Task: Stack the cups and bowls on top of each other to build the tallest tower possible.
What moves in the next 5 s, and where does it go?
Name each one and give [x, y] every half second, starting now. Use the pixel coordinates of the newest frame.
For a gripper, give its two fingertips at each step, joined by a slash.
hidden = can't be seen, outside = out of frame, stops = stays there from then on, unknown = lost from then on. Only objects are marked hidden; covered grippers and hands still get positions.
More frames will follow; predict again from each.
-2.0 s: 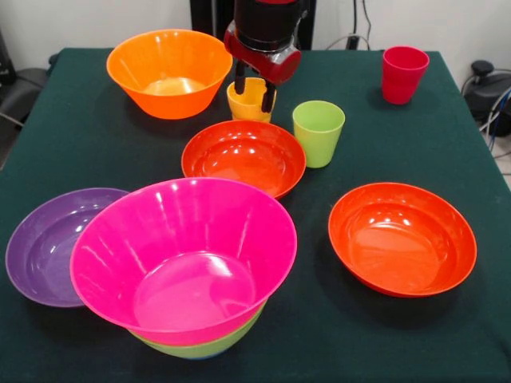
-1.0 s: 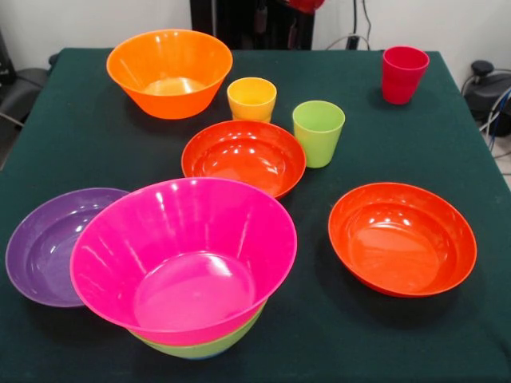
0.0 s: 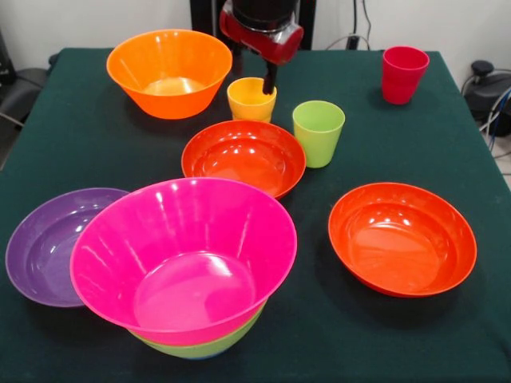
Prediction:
shallow red-orange bowl: [244, 162] [244, 162] [244, 162] [244, 161] [244, 156] [242, 158] [236, 163] [236, 164] [236, 169] stops
gripper: [265, 92]/[243, 79] [269, 109]/[247, 96] [270, 120]/[248, 107] [272, 122]/[251, 109] [275, 124]/[253, 112] [279, 126]/[258, 114] [280, 126]/[258, 114] [281, 120]/[259, 108] [270, 110]/[270, 110] [271, 108]/[271, 108] [273, 103]/[273, 103]

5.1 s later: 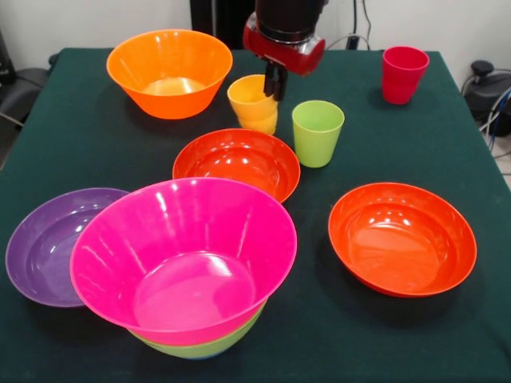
yellow cup: [253, 105] [263, 71] [265, 44] [261, 31] [253, 26] [231, 28] [193, 68] [168, 128] [152, 177] [130, 205] [117, 225]
gripper: [275, 98]/[275, 98] [286, 61]/[286, 61] [289, 23]/[289, 23] [288, 11]/[288, 11] outside outside [233, 35]/[233, 35] [208, 104]/[208, 104] [195, 157]/[195, 157] [168, 189]/[168, 189] [151, 210]/[151, 210]

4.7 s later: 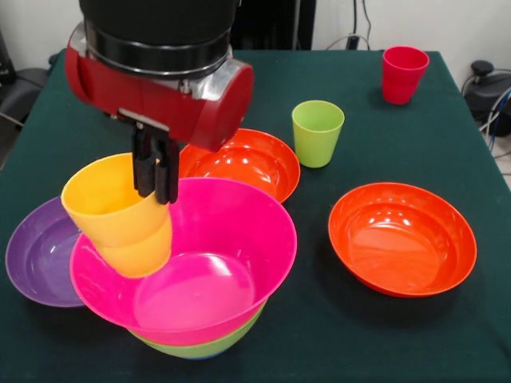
yellow cup: [120, 215] [116, 231] [120, 246] [124, 260] [129, 270] [131, 271] [120, 269] [113, 265] [128, 265] [158, 266] [186, 261]
gripper: [158, 199]/[158, 199] [151, 217]/[151, 217] [159, 230]/[159, 230] [157, 252]/[157, 252] [166, 262]/[166, 262] [172, 265]/[172, 265] [155, 264]/[155, 264] [142, 264]/[142, 264] [150, 264]/[150, 264] [190, 256]/[190, 256] [230, 245]/[183, 227]

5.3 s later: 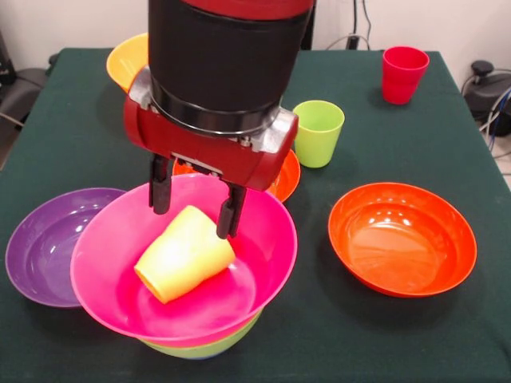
gripper: [221, 233]/[172, 214] [216, 230]/[167, 211] [214, 230]/[165, 211] [212, 229]/[164, 211] [249, 216]/[205, 200] [249, 219]/[205, 205] [233, 219]/[189, 204] [231, 219]/[187, 204] [227, 235]/[183, 220] [229, 253]/[187, 239] [228, 256]/[187, 242]

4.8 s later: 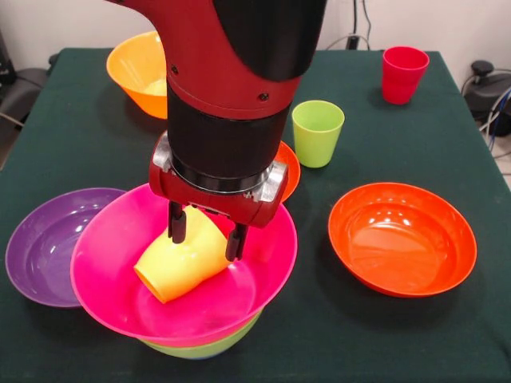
gripper: [230, 255]/[188, 241] [229, 255]/[187, 242] [231, 250]/[187, 239] [234, 242]/[188, 234] [208, 210]/[165, 206] [176, 164]/[136, 161] [190, 132]/[150, 130] [204, 117]/[163, 117] [218, 122]/[177, 123] [227, 135]/[186, 137] [234, 148]/[191, 151]

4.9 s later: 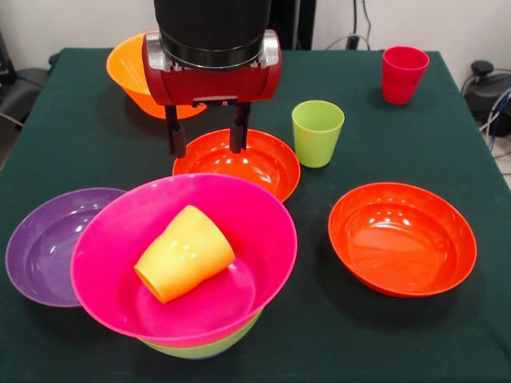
gripper: [237, 153]/[193, 156] [232, 172]/[188, 176] [234, 192]/[192, 196] [241, 198]/[200, 203] [244, 198]/[203, 203] [246, 198]/[205, 203] [244, 199]/[204, 204] [234, 209]/[194, 214] [231, 219]/[191, 224] [222, 219]/[181, 224] [197, 219]/[157, 223]

